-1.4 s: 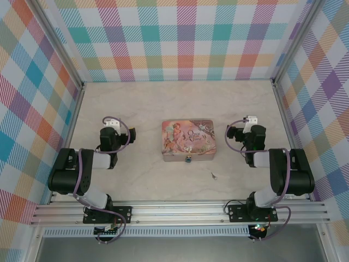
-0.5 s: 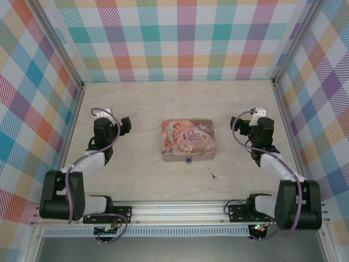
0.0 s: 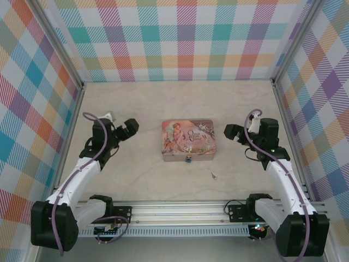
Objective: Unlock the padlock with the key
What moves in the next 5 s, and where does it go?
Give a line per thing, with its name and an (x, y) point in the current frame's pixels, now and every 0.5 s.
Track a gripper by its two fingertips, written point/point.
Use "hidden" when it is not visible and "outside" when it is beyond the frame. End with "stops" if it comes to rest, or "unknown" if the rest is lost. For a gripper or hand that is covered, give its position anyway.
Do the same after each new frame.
pink illustrated tin box: (189, 140) (184, 139) (179, 138) (175, 137) stops
small blue padlock: (189, 159) (184, 158) (179, 157) (175, 156) stops
robot's left gripper: (120, 131)/(135, 122) (155, 146)/(170, 142) (164, 156)/(178, 151) (151, 144)/(165, 137) (148, 137)/(163, 131) (148, 136)/(164, 130) (148, 136)/(164, 130) (147, 137)/(163, 130) (146, 136)/(162, 130) (151, 134)/(165, 127) (180, 129)/(187, 126)
robot's right gripper: (226, 128)/(241, 133) (209, 153)/(224, 158) (197, 145)/(212, 149) (186, 140)/(201, 143) (208, 166)/(219, 168) (211, 174)/(218, 175) (212, 177)/(217, 178) (214, 177)/(216, 178) (211, 176)/(212, 176) (205, 163)/(205, 163) (197, 141)/(198, 141)

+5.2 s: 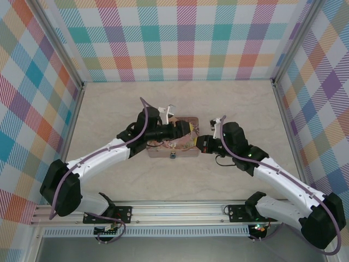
small silver key: hidden hidden hidden (197, 125) (197, 111) (196, 110) (196, 110) (195, 110) (195, 117) (194, 133) (193, 132)
robot's left gripper: (186, 131)/(193, 129) (192, 133)/(195, 132) (193, 131)/(193, 131) (196, 106)/(196, 106) (199, 102)/(199, 102) (199, 101)/(199, 101) (199, 100)/(199, 100) (198, 99)/(198, 100) (170, 106)/(183, 110) (157, 158)/(169, 157) (159, 151)/(173, 149)
robot's right gripper: (195, 141)/(195, 141) (192, 140)/(192, 140) (192, 139)/(194, 139) (198, 128)/(202, 126) (195, 114)/(198, 108) (195, 111)/(196, 108) (195, 111)/(196, 109) (196, 110)/(196, 110) (197, 121)/(197, 121) (195, 134)/(195, 134) (194, 134)/(195, 134)

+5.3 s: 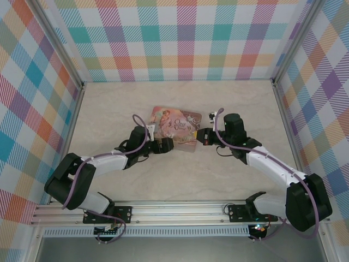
small silver key: (193, 132) (193, 133) (193, 133) (195, 134) (197, 135) (198, 135) (198, 136) (199, 137) (200, 143) (202, 150) (202, 150)
robot's left gripper: (160, 143)/(172, 142) (159, 149)/(172, 152) (162, 150)/(173, 154) (161, 148)/(171, 151) (163, 144)/(172, 147) (165, 144)/(173, 146) (166, 143)/(174, 145) stops
robot's right gripper: (194, 134)/(195, 134) (194, 136)/(194, 136) (194, 135)/(194, 135) (197, 135)/(197, 135) (198, 137)/(198, 137) (199, 138)/(199, 138) (199, 138)/(199, 138) (199, 138)/(199, 138) (201, 145)/(201, 145) (203, 153)/(203, 153) (203, 152)/(203, 152)

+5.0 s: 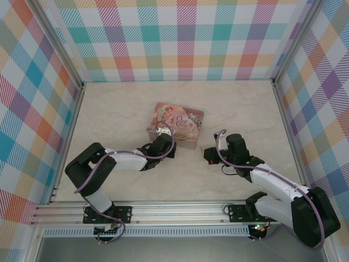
small silver key: (202, 150) (202, 150) (202, 150) (202, 150) (202, 150) (202, 151) (203, 151) (201, 154) (196, 161) (191, 159) (189, 157)
robot's left gripper: (168, 143)/(173, 144) (168, 141)/(174, 142) (168, 141)/(175, 142) (169, 140)/(175, 141) (169, 140)/(174, 141) (169, 140)/(173, 141) (170, 141)/(174, 141) (173, 143)/(176, 143) (177, 145)/(180, 145) stops
robot's right gripper: (203, 152)/(203, 152) (203, 152)/(203, 152) (203, 152)/(203, 152) (203, 152)/(203, 152) (203, 152)/(203, 152) (203, 153)/(203, 153) (204, 155)/(205, 155) (202, 158)/(202, 158) (197, 164)/(197, 164) (191, 159)/(191, 159) (190, 157)/(190, 157)

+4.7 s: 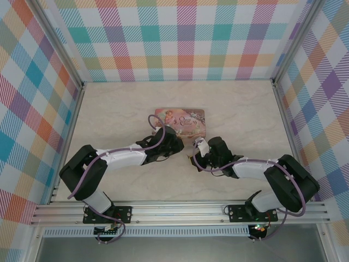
robot's left gripper: (179, 145)/(182, 144) (176, 148)/(178, 147) (171, 150)/(173, 149) (168, 151)/(171, 150) (167, 148)/(171, 147) (166, 147)/(171, 145) (166, 146)/(171, 144) (168, 145)/(171, 144) (170, 147)/(172, 146) (172, 150)/(174, 148) (174, 151)/(176, 149)

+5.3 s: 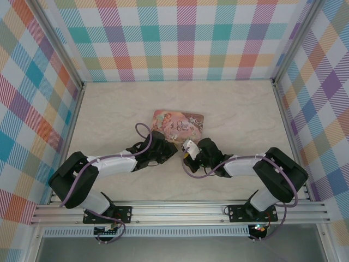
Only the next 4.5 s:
pink illustrated tin box: (177, 131) (177, 131) (175, 131) (175, 131) (175, 130) (177, 127) (176, 125) stops
small blue padlock: hidden hidden hidden (172, 150) (172, 149) (171, 145) (169, 142) stops
small silver key: (183, 154) (181, 154) (181, 153) (183, 152) (187, 152) (193, 150) (196, 151) stops
robot's left gripper: (174, 151)/(176, 149) (174, 151)/(176, 149) (175, 149)/(177, 148) (174, 148)/(176, 147) (157, 145)/(167, 142) (156, 136)/(168, 135) (157, 144)/(171, 148) (160, 144)/(173, 150) (162, 142)/(174, 147) (165, 139)/(175, 144)
robot's right gripper: (182, 159)/(183, 158) (181, 156)/(181, 156) (181, 154)/(181, 154) (181, 153)/(182, 153) (189, 153)/(189, 153) (195, 153)/(195, 153) (198, 153)/(198, 153) stops

